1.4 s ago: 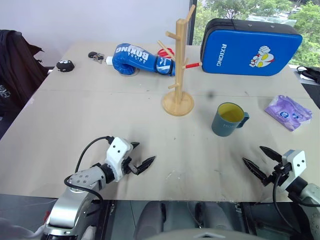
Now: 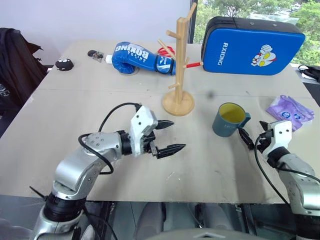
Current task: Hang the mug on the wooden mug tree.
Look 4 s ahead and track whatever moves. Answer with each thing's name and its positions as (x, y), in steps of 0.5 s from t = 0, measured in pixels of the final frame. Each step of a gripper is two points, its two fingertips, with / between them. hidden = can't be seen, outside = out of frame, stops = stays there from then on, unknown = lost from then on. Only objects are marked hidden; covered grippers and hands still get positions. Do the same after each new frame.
teal mug with yellow interior: (230, 119) (232, 119) (235, 119) (222, 92) (210, 81) (200, 81) (190, 84) (187, 87) (192, 87)
wooden mug tree: (179, 69) (179, 69) (179, 69) (179, 68) (179, 66) (179, 66) (182, 66) (185, 67) (188, 67)
left gripper: (174, 123)/(186, 145) (183, 119)/(193, 143) (186, 117)/(196, 142) (172, 95)/(187, 116) (159, 76)/(181, 92) (155, 85)/(178, 100) (155, 92)/(177, 106) (154, 99)/(175, 113) (146, 120)/(165, 133)
right gripper: (238, 128)/(259, 121) (242, 123)/(257, 118) (245, 120)/(252, 116) (234, 85)/(236, 81) (219, 68)/(221, 63) (208, 68)/(209, 61) (198, 73)/(201, 57) (199, 81)/(204, 60) (225, 119)/(235, 102)

